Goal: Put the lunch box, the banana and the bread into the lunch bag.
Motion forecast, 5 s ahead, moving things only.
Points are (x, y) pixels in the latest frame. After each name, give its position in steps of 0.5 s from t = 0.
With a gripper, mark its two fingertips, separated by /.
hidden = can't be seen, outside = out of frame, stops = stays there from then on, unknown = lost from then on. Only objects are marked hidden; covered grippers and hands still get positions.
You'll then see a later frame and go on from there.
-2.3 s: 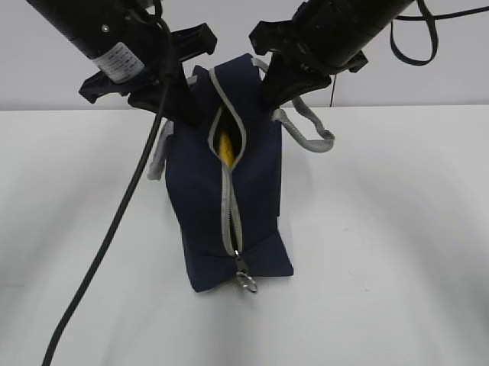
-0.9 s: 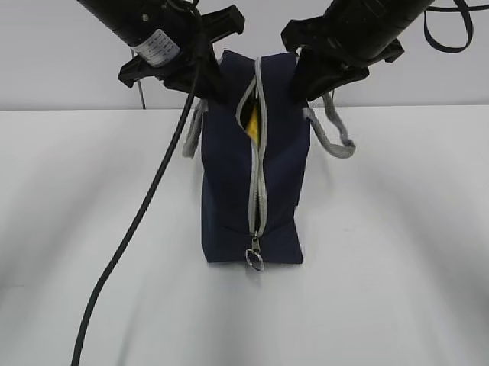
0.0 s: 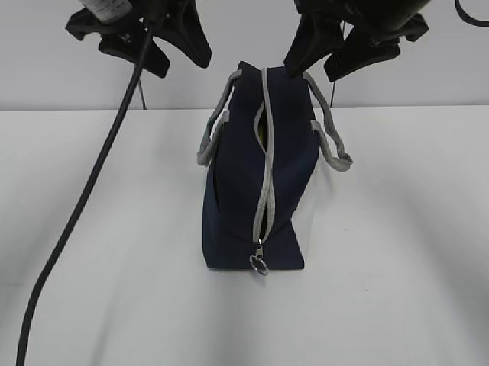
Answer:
robot's left gripper: (170, 67)/(203, 59) (136, 85)/(168, 80) (115, 133)/(144, 133) (96, 162)/(123, 167) (96, 165)/(123, 170) (94, 180)/(121, 187) (93, 189)/(120, 196) (93, 193)/(119, 201) stops
robot's right gripper: (290, 70)/(324, 75) (313, 112)/(346, 113) (304, 218)/(329, 206) (308, 291)/(328, 266) (286, 198)/(310, 203) (290, 258)/(311, 240) (281, 325)/(293, 297) (269, 298)/(278, 279) (263, 285)/(270, 272) (259, 273)/(265, 263) (262, 269)/(262, 269)

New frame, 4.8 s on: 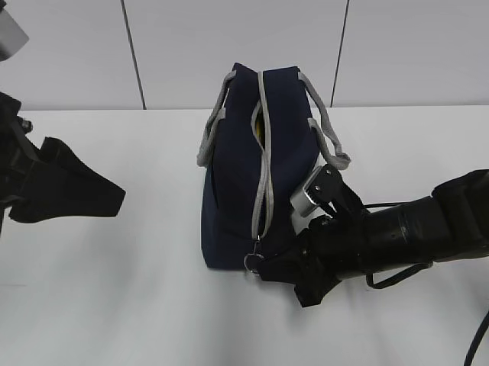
navy lunch bag: (259, 166) (261, 166) (262, 165) (260, 160) (258, 153) (257, 149) (254, 140) (256, 149) (255, 152) stops
yellow banana: (258, 138) (260, 137) (261, 134) (258, 125) hidden hidden hidden hidden hidden hidden hidden
robot's left gripper: (93, 194)/(118, 202) (93, 195)/(117, 202) (94, 199)/(117, 206) (96, 199)/(119, 206) (96, 198)/(120, 205) (97, 192)/(120, 201) (109, 170)/(128, 183) (172, 157)/(190, 165) (203, 179)/(222, 191) (211, 185)/(230, 198) (217, 191)/(230, 199)
robot's right gripper: (260, 269)/(260, 269) (272, 263)/(272, 263) (284, 244)/(284, 244) (272, 206)/(272, 206) (267, 156)/(267, 156) (263, 131)/(263, 131) (259, 100)/(259, 100) (261, 117)/(261, 117) (258, 124)/(258, 124) stops

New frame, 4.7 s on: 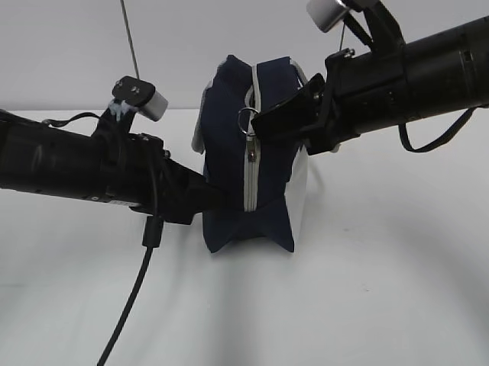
robot's left gripper: (213, 185)/(230, 197) (218, 192)/(231, 199) (225, 195)/(226, 196) (226, 195)/(226, 195) (224, 200)/(225, 200) (224, 201)/(225, 201) (225, 203)/(225, 204) (222, 217)/(222, 217) (225, 217)/(225, 217) (225, 218)/(225, 219) (224, 224)/(224, 225)
robot's right gripper: (256, 126)/(256, 126) (256, 126)/(256, 126) (251, 120)/(251, 120) (248, 87)/(248, 87) (239, 88)/(239, 88) (253, 70)/(253, 70) (244, 61)/(244, 61) (241, 63)/(241, 63) (244, 58)/(244, 58) (248, 53)/(248, 53) (248, 56)/(248, 56)

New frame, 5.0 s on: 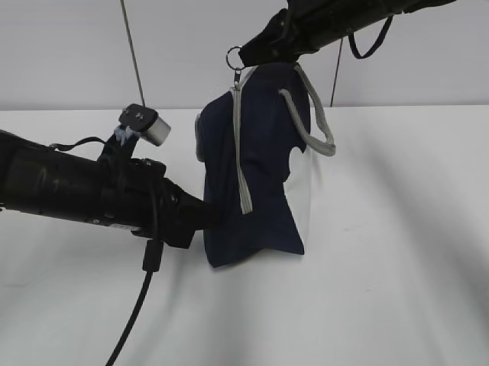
navy lunch bag: (258, 162) (259, 174) (260, 176) (261, 177) (261, 177) (261, 177) (260, 174) (260, 172) (258, 171) (258, 169) (259, 167)
robot's left gripper: (224, 224)/(224, 225) (220, 194)/(237, 201) (208, 149)/(236, 143) (211, 122)/(228, 107) (213, 151)/(230, 136) (227, 150)/(227, 150) (229, 150)/(229, 149) (228, 156)/(228, 156) (226, 158)/(227, 158) (225, 158)/(225, 158) (224, 180)/(224, 180)
robot's right gripper: (248, 56)/(248, 56) (245, 75)/(245, 75) (248, 79)/(248, 79) (249, 80)/(249, 80) (250, 80)/(250, 80) (254, 84)/(254, 84) (257, 71)/(257, 71) (257, 61)/(257, 61) (251, 48)/(251, 48) (248, 46)/(248, 46) (273, 28)/(273, 28)

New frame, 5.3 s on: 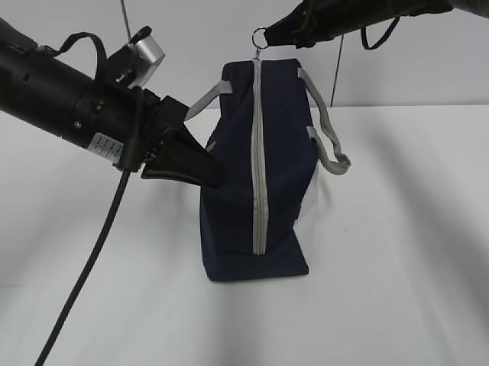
navy lunch bag: (259, 169) (262, 181) (264, 188) (260, 190) (260, 192) (259, 192) stops
robot's left gripper: (223, 184)/(223, 184) (229, 171)/(229, 171) (219, 135)/(237, 124) (202, 126)/(229, 108) (211, 94)/(237, 74) (219, 103)/(245, 85) (233, 96)/(234, 95) (236, 97)/(236, 96) (237, 98)/(238, 98) (238, 99)/(239, 99) (243, 97)/(243, 96)
robot's right gripper: (274, 37)/(274, 37) (276, 44)/(276, 44) (270, 65)/(270, 65) (270, 67)/(270, 67) (274, 77)/(274, 77) (274, 78)/(274, 78) (274, 78)/(274, 78) (268, 72)/(268, 72) (266, 78)/(266, 78) (266, 87)/(266, 87) (265, 96)/(265, 96)

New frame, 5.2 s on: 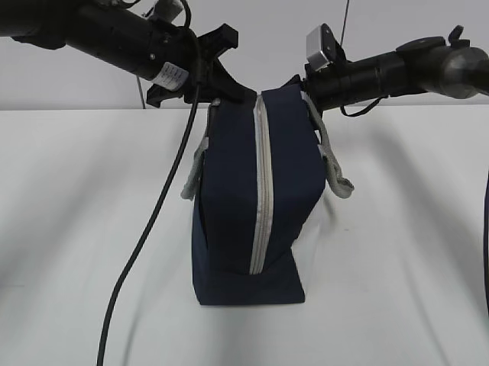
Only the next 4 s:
robot's left gripper: (244, 98)/(244, 97) (244, 98)/(245, 97) (246, 92)/(246, 92) (236, 99)/(252, 90) (216, 105)/(241, 92) (163, 98)/(194, 94) (108, 86)/(146, 81) (25, 102)/(71, 98) outside
robot's right gripper: (265, 106)/(265, 106) (270, 125)/(270, 125) (275, 134)/(275, 134) (269, 116)/(273, 104) (268, 66)/(277, 53) (277, 47)/(293, 56) (304, 33)/(330, 46) (319, 41)/(356, 49) (409, 50)/(457, 55)

